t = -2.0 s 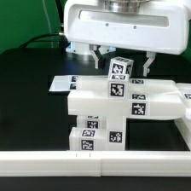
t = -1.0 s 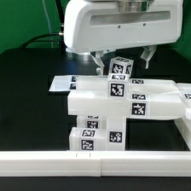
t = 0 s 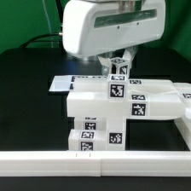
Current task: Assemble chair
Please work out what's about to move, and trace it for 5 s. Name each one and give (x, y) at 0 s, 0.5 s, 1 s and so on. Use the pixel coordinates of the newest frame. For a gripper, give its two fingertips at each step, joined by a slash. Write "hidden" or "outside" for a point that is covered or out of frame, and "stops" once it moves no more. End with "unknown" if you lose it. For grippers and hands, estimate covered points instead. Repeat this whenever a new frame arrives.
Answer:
white cube chair nut with tags: (119, 69) (113, 69) (113, 69) (113, 70) (112, 70) (111, 70) (113, 70) (115, 70) (115, 70) (115, 70) (113, 70)
gripper: (110, 74)/(121, 71) (104, 74)/(118, 72) (104, 73)/(119, 74) (106, 72)/(121, 74) (106, 72)/(119, 75) (109, 71)/(116, 76) (108, 70)/(121, 78) (102, 69)/(129, 77) (96, 71)/(132, 75) (94, 74)/(132, 73) (99, 75)/(123, 72)

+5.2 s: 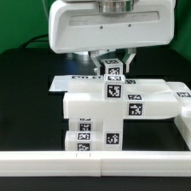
white cube chair nut with tags: (112, 70) (113, 70) (114, 70) (115, 71) stops
gripper: (104, 74)/(119, 73) (104, 74)/(120, 74) (107, 73)/(121, 75) (110, 73)/(121, 76) (105, 70)/(130, 78) (100, 71)/(135, 75) (98, 73)/(136, 72) (106, 74)/(126, 72) (106, 73)/(123, 73) (108, 73)/(123, 75) (111, 72)/(123, 75)

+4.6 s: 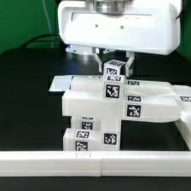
white cube chair nut with tags: (114, 71) (116, 72) (119, 72) (141, 73) (148, 73) (148, 73) (146, 73) (135, 73) (125, 72) (118, 72) (118, 72)
white chair assembly with tags: (123, 112) (123, 112) (124, 112) (132, 112) (137, 113) (138, 113) (137, 113) (134, 113) (131, 113) (129, 113) (129, 113)
gripper: (108, 73)/(123, 75) (112, 72)/(123, 76) (116, 71)/(122, 76) (110, 71)/(129, 80) (104, 73)/(134, 78) (87, 67)/(118, 71) (87, 69)/(117, 73) (76, 68)/(108, 71) (64, 75)/(94, 78) (58, 74)/(88, 78) (83, 43)/(118, 42)

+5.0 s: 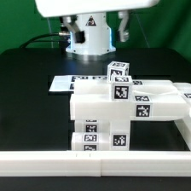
gripper: (83, 43)/(118, 42) (95, 47)/(130, 47) (98, 67)/(136, 71) (99, 71)/(136, 75) (109, 72)/(125, 74) (109, 72)/(123, 75) (109, 72)/(118, 76) (113, 71)/(116, 77) (118, 71)/(118, 77) (113, 69)/(124, 80) (103, 70)/(132, 78)

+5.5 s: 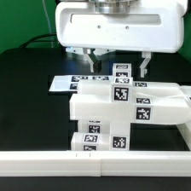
white cube chair nut with tags: (122, 73) (120, 73) (118, 73) (117, 73) (119, 74) stops
white chair assembly with tags: (130, 115) (129, 114) (129, 114) (128, 114) (127, 114) stops
gripper: (100, 72)/(136, 76) (109, 74)/(130, 75) (111, 74)/(127, 75) (114, 73)/(127, 77) (119, 73)/(127, 78) (119, 70)/(130, 81) (113, 71)/(135, 81) (106, 73)/(141, 79) (101, 76)/(139, 76) (105, 76)/(133, 75) (110, 76)/(127, 76)

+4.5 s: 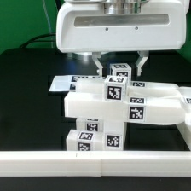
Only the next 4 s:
gripper: (105, 76)/(133, 75) (110, 76)/(127, 76) (112, 75)/(127, 77) (116, 74)/(126, 78) (117, 74)/(127, 79) (109, 72)/(136, 80) (100, 74)/(137, 78) (97, 76)/(135, 76) (102, 78)/(131, 75)

